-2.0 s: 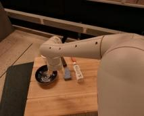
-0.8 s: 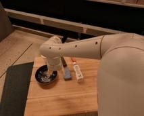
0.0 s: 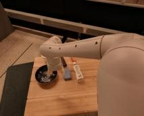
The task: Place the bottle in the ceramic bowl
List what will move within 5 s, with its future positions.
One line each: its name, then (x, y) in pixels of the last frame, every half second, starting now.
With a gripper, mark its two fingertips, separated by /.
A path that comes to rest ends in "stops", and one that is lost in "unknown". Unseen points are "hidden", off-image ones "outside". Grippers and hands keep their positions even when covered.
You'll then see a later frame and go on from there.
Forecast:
robot's right gripper: (50, 77)/(64, 75) (45, 68)/(58, 66) (46, 63)/(59, 60) (60, 61)/(73, 59) (69, 63)/(81, 62) (70, 63)/(82, 63) (72, 67)/(84, 67) (71, 70)/(83, 69) (71, 73)/(82, 72) (73, 75)/(83, 74) (77, 73)/(81, 73)

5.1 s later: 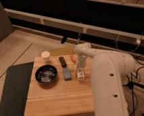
white plastic bottle: (80, 72) (77, 64) (74, 58) (67, 58) (61, 59) (53, 64) (46, 70) (44, 71) (44, 72) stops
robot's right gripper: (78, 73)/(81, 73) (77, 65)/(78, 65) (70, 60)/(71, 60) (67, 60)/(68, 59) (62, 60)/(63, 59) (53, 69)/(53, 68) (46, 71)/(46, 71) (43, 75)/(44, 73) stops

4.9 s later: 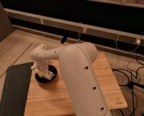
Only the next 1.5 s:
robot's right gripper: (43, 75)/(44, 73) (43, 75)/(44, 73) (43, 75)/(44, 73) (40, 78)/(46, 71)

